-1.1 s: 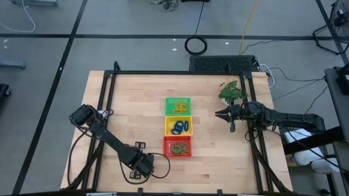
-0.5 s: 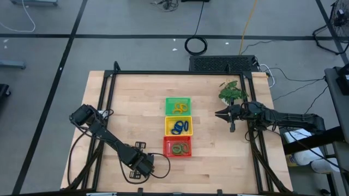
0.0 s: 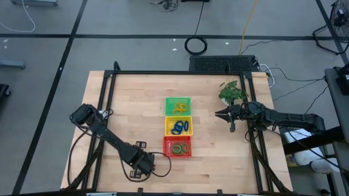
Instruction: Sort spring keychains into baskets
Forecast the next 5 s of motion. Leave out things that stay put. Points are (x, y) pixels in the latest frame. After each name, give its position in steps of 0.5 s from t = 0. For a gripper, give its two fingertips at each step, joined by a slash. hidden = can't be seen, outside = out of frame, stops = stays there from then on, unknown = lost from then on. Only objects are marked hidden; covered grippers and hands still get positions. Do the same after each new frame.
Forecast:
robot's left gripper: (143, 160)/(143, 160) (150, 148)/(150, 149) (161, 125)/(161, 126) (172, 107)/(172, 108) (179, 102)/(179, 103) (177, 103)/(177, 104) (177, 103)/(178, 104) (177, 103)/(178, 104) (178, 104)/(178, 105) (178, 103)/(178, 106) (172, 100)/(173, 106)

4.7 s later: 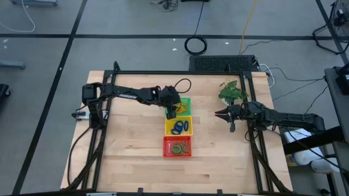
robot's left gripper: (177, 102)/(178, 107) (168, 99)/(169, 105) (152, 101)/(152, 108) (137, 100)/(138, 106) (135, 100)/(136, 106) stops

